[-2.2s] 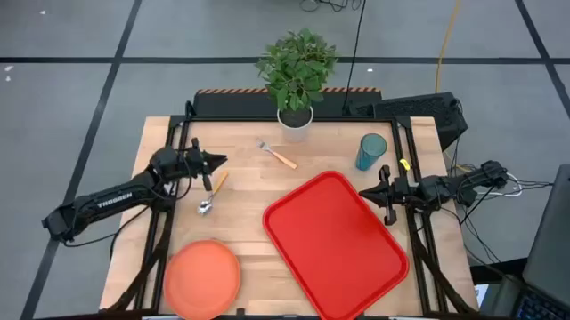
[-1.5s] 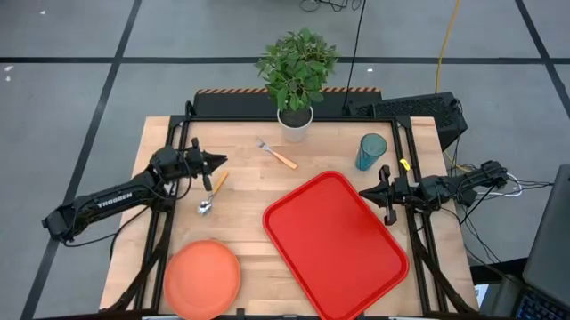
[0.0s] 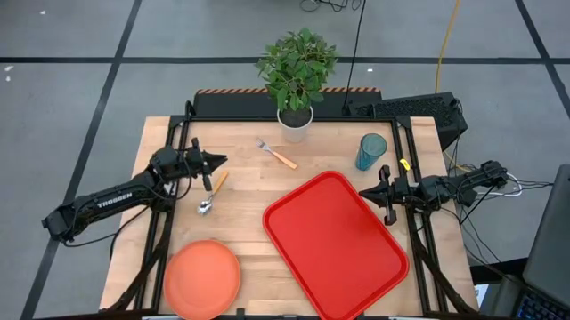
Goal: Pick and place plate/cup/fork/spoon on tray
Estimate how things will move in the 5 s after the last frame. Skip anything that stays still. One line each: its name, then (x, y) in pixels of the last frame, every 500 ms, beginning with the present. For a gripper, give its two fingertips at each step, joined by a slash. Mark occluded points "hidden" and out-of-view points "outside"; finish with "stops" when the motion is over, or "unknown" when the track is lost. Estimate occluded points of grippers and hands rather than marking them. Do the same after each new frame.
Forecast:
robot's left gripper: (228, 158)/(228, 160) (228, 157)/(228, 160) (225, 150)/(226, 151) (229, 163)/(229, 164) (215, 177)/(214, 180) (245, 183)/(244, 185) (272, 191)/(272, 193) (274, 189)/(275, 192) (276, 192)/(279, 199) (276, 200)/(278, 207) (276, 198)/(278, 205)
robot's right gripper: (359, 196)/(359, 196) (359, 196)/(359, 196) (359, 196)/(359, 196) (360, 188)/(360, 188) (362, 186)/(362, 186) (363, 185)/(363, 185) (363, 182)/(363, 182) (361, 183)/(361, 183) (359, 186)/(359, 186) (359, 187)/(359, 187) (358, 192)/(358, 192)

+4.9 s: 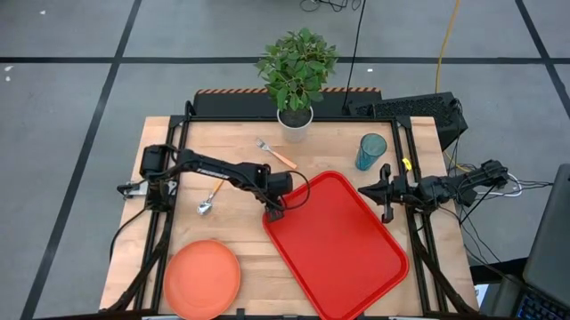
red tray: (335, 244) (335, 244) (335, 244) (335, 244) (335, 244) (335, 244) (334, 244) (332, 242) (330, 240) (324, 239) (322, 238)
robot's left gripper: (276, 199)/(278, 206) (276, 198)/(278, 205) (276, 198)/(278, 205) (277, 198)/(278, 205) (278, 196)/(279, 204) (278, 199)/(279, 207) (274, 199)/(274, 207) (267, 204)/(267, 213) (264, 213)/(263, 222) (258, 220)/(258, 229) (254, 221)/(254, 231)
robot's right gripper: (358, 192)/(358, 192) (356, 210)/(356, 210) (351, 215)/(351, 215) (374, 265)/(374, 265) (392, 274)/(392, 274) (390, 271)/(390, 271) (392, 269)/(392, 269) (395, 262)/(395, 262) (397, 247)/(397, 247) (387, 230)/(387, 230) (363, 222)/(363, 222)

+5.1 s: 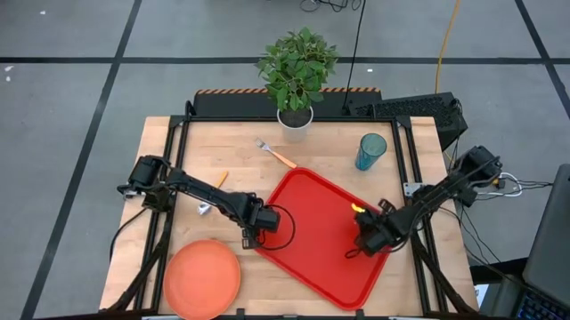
red tray: (322, 237) (322, 241) (322, 245) (322, 249) (318, 248) (313, 248) (308, 247) (301, 242) (299, 236) (306, 236) (312, 242)
robot's left gripper: (254, 222)/(254, 231) (256, 219)/(256, 228) (256, 215)/(258, 225) (257, 215)/(257, 224) (258, 214)/(256, 224) (257, 213)/(256, 223) (262, 214)/(260, 223) (275, 215)/(272, 225) (281, 212)/(278, 222) (280, 214)/(277, 224) (280, 218)/(277, 228)
robot's right gripper: (360, 220)/(360, 220) (377, 215)/(377, 215) (387, 239)/(389, 237) (384, 250)/(391, 243) (389, 247)/(391, 244) (382, 241)/(383, 240) (374, 225)/(375, 223) (355, 212)/(356, 210) (360, 201)/(361, 199) (364, 199)/(365, 196) (360, 195)/(360, 193)

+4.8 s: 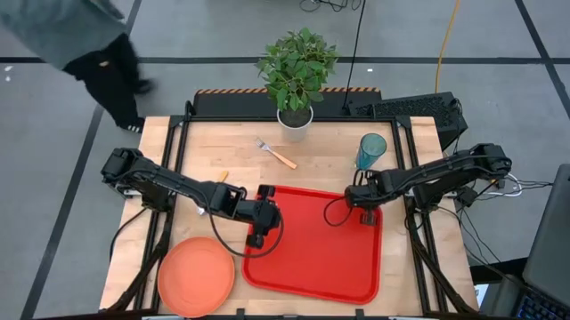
red tray: (313, 243) (310, 241) (315, 249) (305, 231) stops
robot's right gripper: (364, 198)/(364, 196) (357, 192)/(356, 190) (354, 193)/(354, 191) (353, 191)/(353, 184) (354, 195)/(354, 187) (356, 210)/(357, 203) (359, 229)/(360, 223) (365, 227)/(366, 221) (360, 216)/(361, 209) (369, 234)/(374, 231) (372, 235)/(377, 232)

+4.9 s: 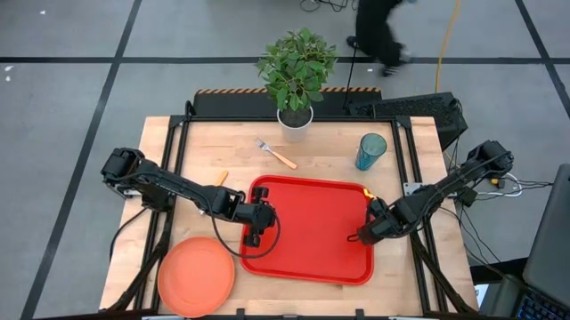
robot's right gripper: (374, 234)/(379, 232) (370, 234)/(376, 232) (364, 234)/(370, 232) (364, 234)/(370, 231) (358, 234)/(364, 232) (360, 232)/(366, 230) (363, 230)/(368, 227) (364, 226)/(369, 223) (359, 223)/(364, 222) stops

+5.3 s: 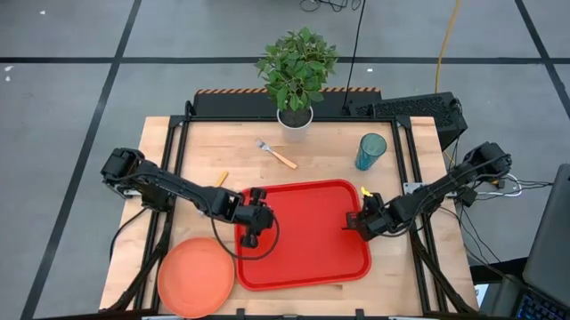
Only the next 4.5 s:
red tray: (301, 234) (303, 231) (305, 228) (303, 228) (298, 228) (298, 228) (298, 228) (298, 228) (298, 228) (297, 222)
robot's left gripper: (270, 215)/(267, 225) (271, 212)/(269, 222) (272, 212)/(270, 222) (272, 212)/(270, 222) (272, 212)/(270, 222) (255, 197)/(257, 207) (252, 192)/(254, 202) (256, 188)/(257, 197) (259, 182)/(259, 191) (257, 174)/(258, 182)
robot's right gripper: (361, 221)/(364, 221) (364, 220)/(367, 220) (360, 216)/(364, 216) (351, 212)/(358, 212) (351, 206)/(358, 205) (337, 208)/(338, 195) (339, 210)/(339, 197) (339, 207)/(340, 194) stops

